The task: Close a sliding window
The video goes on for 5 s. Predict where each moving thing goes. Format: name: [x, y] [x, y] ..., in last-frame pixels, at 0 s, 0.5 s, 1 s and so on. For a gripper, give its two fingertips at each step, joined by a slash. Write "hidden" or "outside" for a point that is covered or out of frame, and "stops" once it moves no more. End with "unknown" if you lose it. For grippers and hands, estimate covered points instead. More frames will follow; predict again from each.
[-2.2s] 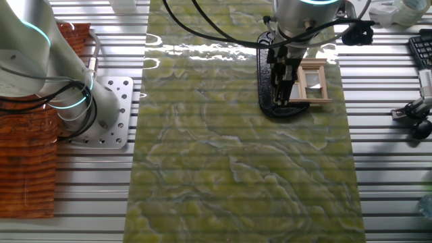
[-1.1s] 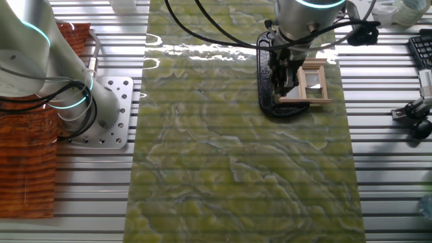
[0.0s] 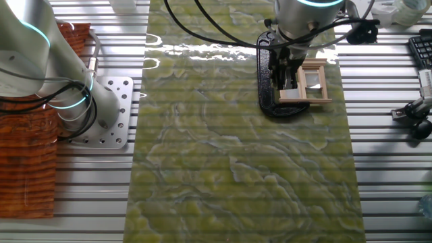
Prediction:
gripper: [274, 85]/[274, 85] [275, 86]/[275, 86] [277, 83]/[277, 83] [283, 78]/[283, 78] [292, 77]/[292, 77] [297, 77]/[297, 77] [296, 82]/[296, 82] [298, 82]/[298, 82] [298, 84]/[298, 84] stops

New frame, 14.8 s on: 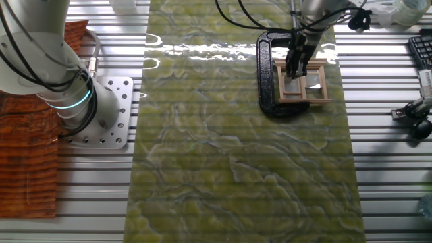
gripper: [288, 80]/[288, 80] [288, 80]/[288, 80] [287, 79]/[287, 79] [287, 79]/[287, 79] [287, 78]/[287, 78] [287, 77]/[287, 77] [287, 77]/[287, 77] [289, 77]/[289, 77] [293, 83]/[293, 83] [293, 90]/[293, 90] [290, 92]/[290, 92]

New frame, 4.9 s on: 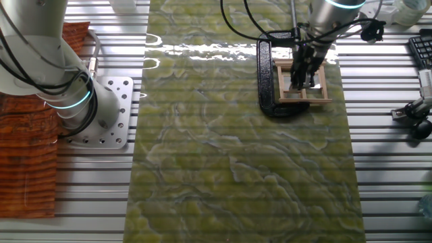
gripper: [292, 92]/[292, 92] [290, 93]/[290, 93] [290, 94]/[290, 94] [289, 93]/[289, 93] [288, 92]/[288, 92] [287, 89]/[287, 89] [286, 88]/[286, 88] [286, 88]/[286, 88] [286, 87]/[286, 87] [288, 86]/[288, 86] [292, 82]/[292, 82]

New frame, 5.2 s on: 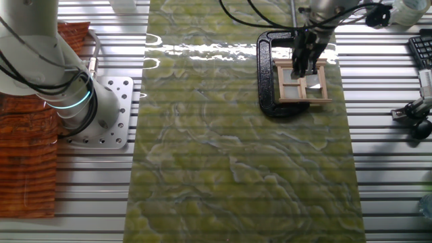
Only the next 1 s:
gripper: [294, 77]/[294, 77] [294, 65]/[294, 65] [292, 61]/[292, 61]

